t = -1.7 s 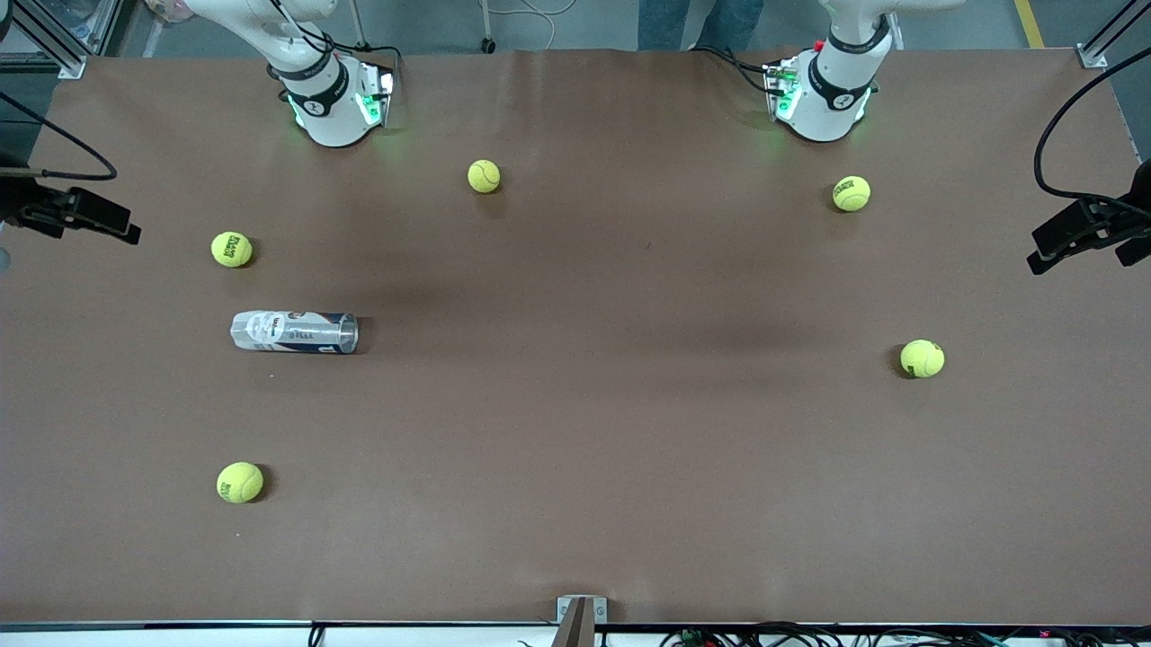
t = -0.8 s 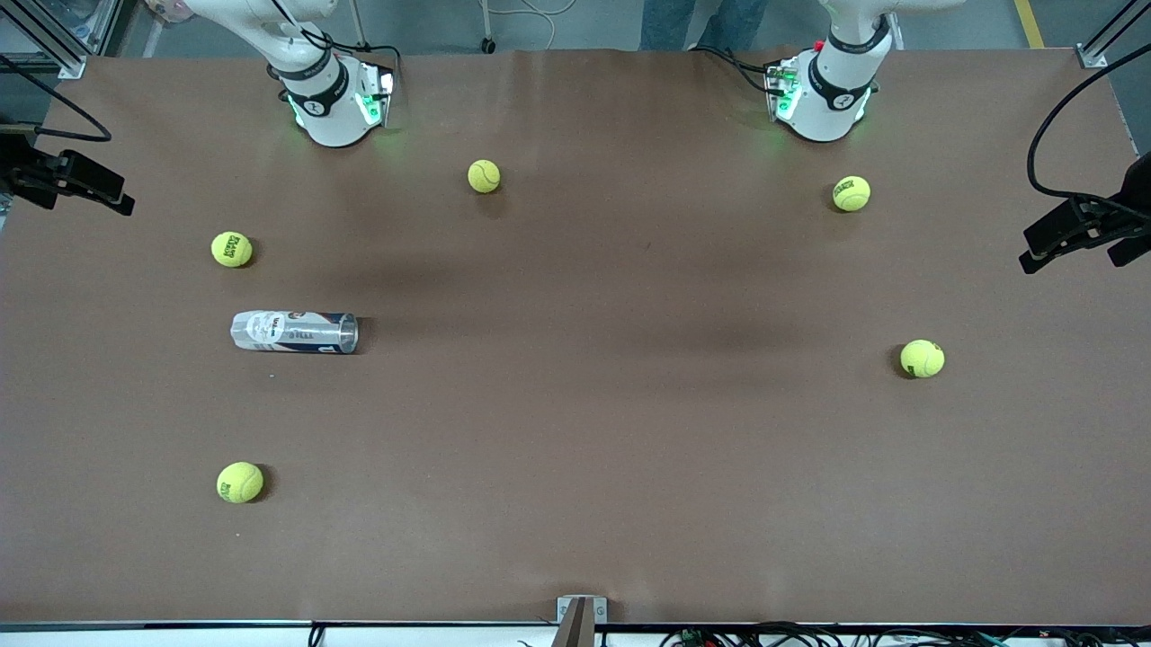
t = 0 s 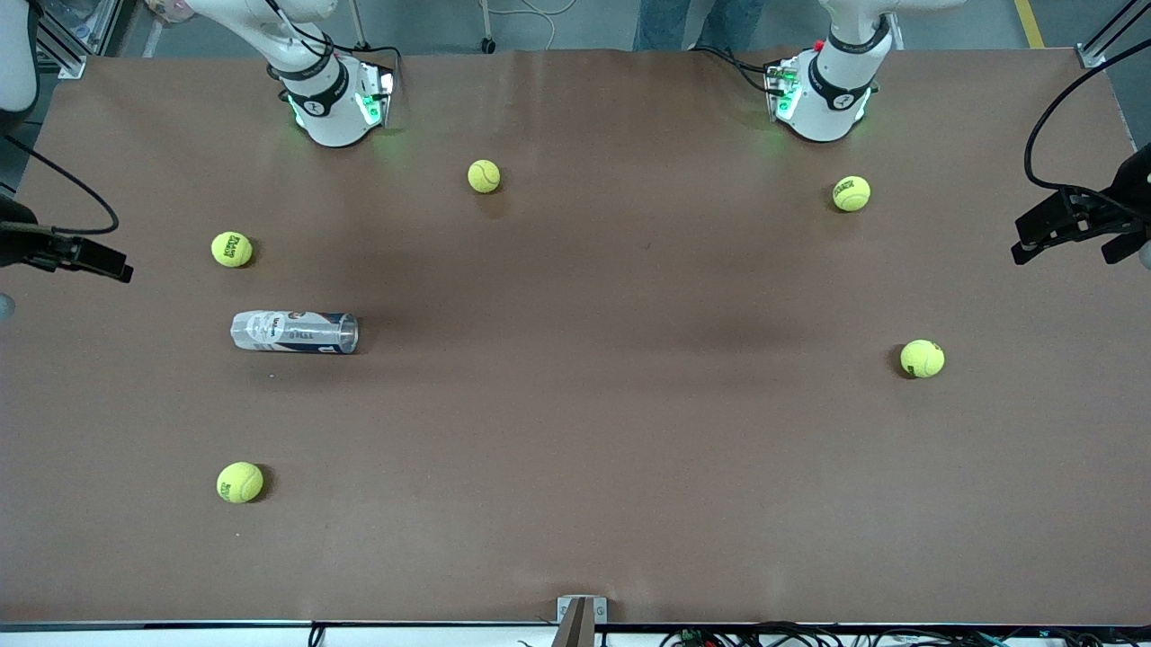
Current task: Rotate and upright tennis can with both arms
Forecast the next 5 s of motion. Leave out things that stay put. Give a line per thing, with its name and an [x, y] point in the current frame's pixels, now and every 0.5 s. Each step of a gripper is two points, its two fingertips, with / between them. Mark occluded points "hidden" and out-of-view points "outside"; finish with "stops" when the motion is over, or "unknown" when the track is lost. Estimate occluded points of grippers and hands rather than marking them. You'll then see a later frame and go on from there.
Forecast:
clear tennis ball can with white and blue label: [295, 332] [295, 332] [295, 332] [295, 332] [295, 332] [295, 332] [295, 332] [310, 332] [335, 332] [424, 329] [541, 326]
robot's right gripper: [58, 265]/[127, 275] [73, 253]/[110, 302] [138, 264]/[147, 324] [214, 280]/[213, 333] [264, 292]/[256, 341] [279, 302]/[271, 348] [292, 309]/[284, 353] [299, 316]/[294, 349] [315, 311]/[313, 345] [425, 305]/[421, 343] [536, 311]/[536, 348]

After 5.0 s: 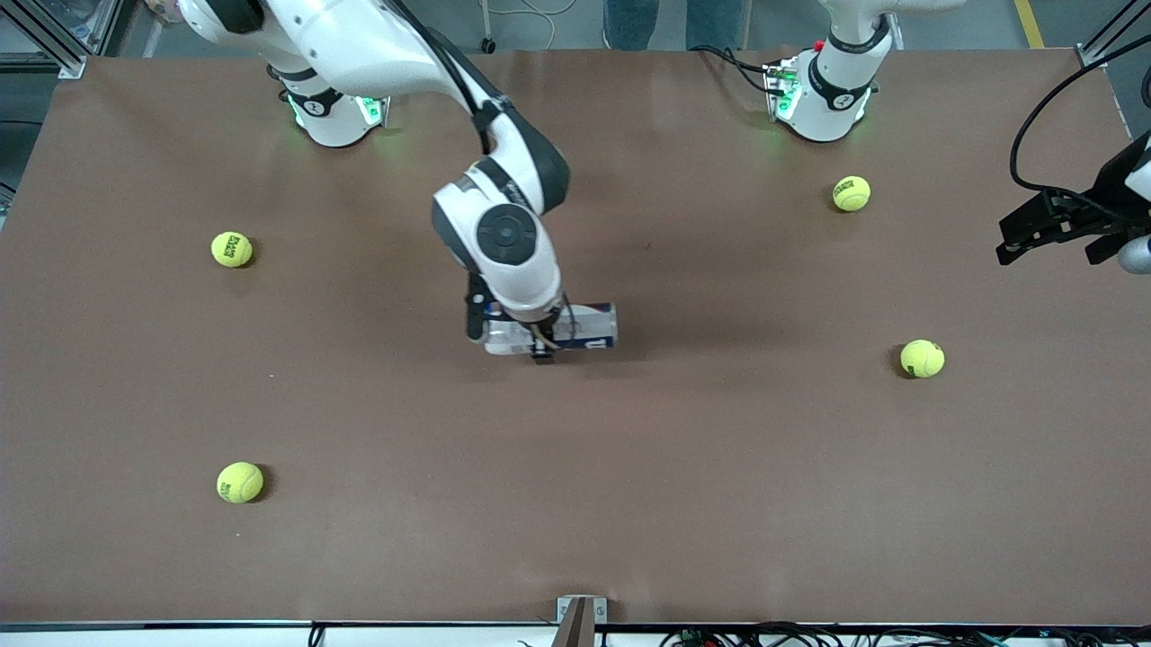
clear tennis ball can with white and blue label: [550, 329] [610, 334] [617, 336] [624, 337] [628, 338] [628, 338] [628, 338] [626, 339] [635, 342] [661, 344] [669, 330]
robot's left gripper: [1004, 258]/[1087, 257] [954, 267]/[1031, 269] [829, 294]/[885, 296] [780, 328]/[823, 322] [738, 329]/[763, 325] [712, 324]/[724, 323] [673, 329]/[685, 328] [669, 333]/[673, 333] [668, 341]/[669, 341] [699, 347]/[700, 347] [688, 329]/[690, 328]
robot's right gripper: [546, 314]/[546, 351] [603, 319]/[608, 354] [618, 318]/[625, 351] [617, 319]/[624, 361] [619, 313]/[627, 355] [618, 293]/[627, 339] [506, 323]/[537, 370] [319, 372]/[372, 399] [141, 380]/[205, 387] [61, 361]/[133, 364] [43, 359]/[116, 360]

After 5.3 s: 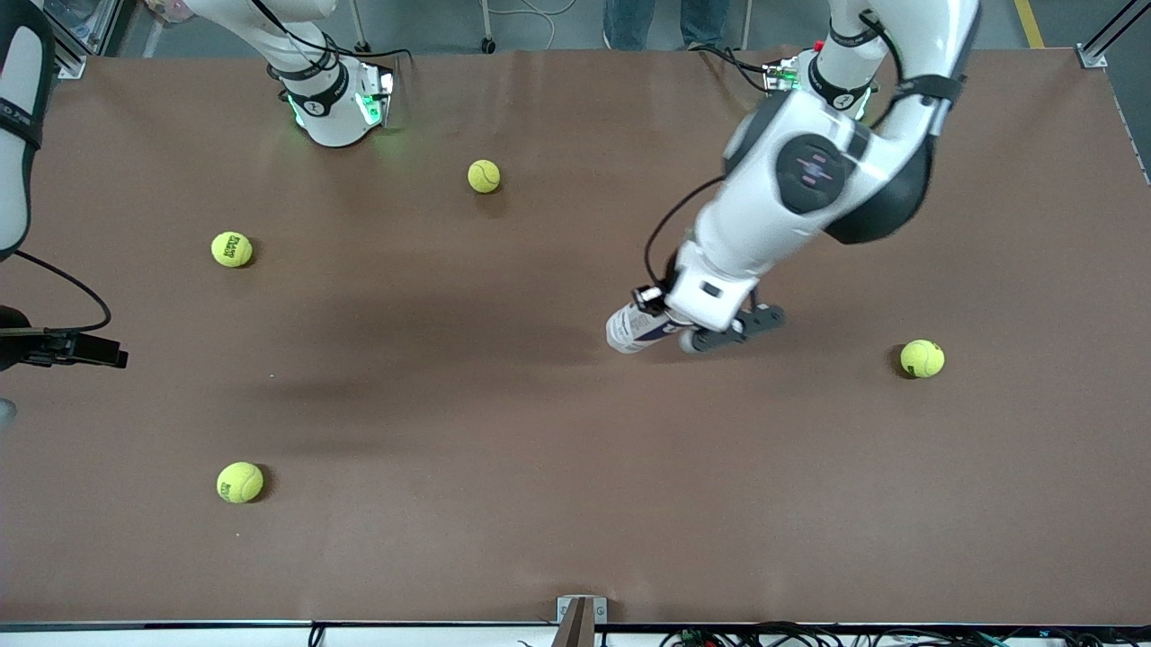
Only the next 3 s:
clear tennis ball can with white and blue label: [655, 318] [622, 298] [598, 281] [608, 279] stops
robot's left gripper: [655, 311]/[658, 311] [586, 284]/[589, 283] [575, 279]/[578, 278] [562, 282]/[586, 275] [571, 279]/[629, 261] [723, 308]/[789, 289] [925, 307]/[1001, 297]
robot's right gripper: [53, 359]/[122, 361] [50, 351]/[118, 352] [41, 321]/[111, 321] [30, 290]/[103, 289] [21, 255]/[98, 253] [17, 231]/[95, 228] [14, 213]/[93, 210]

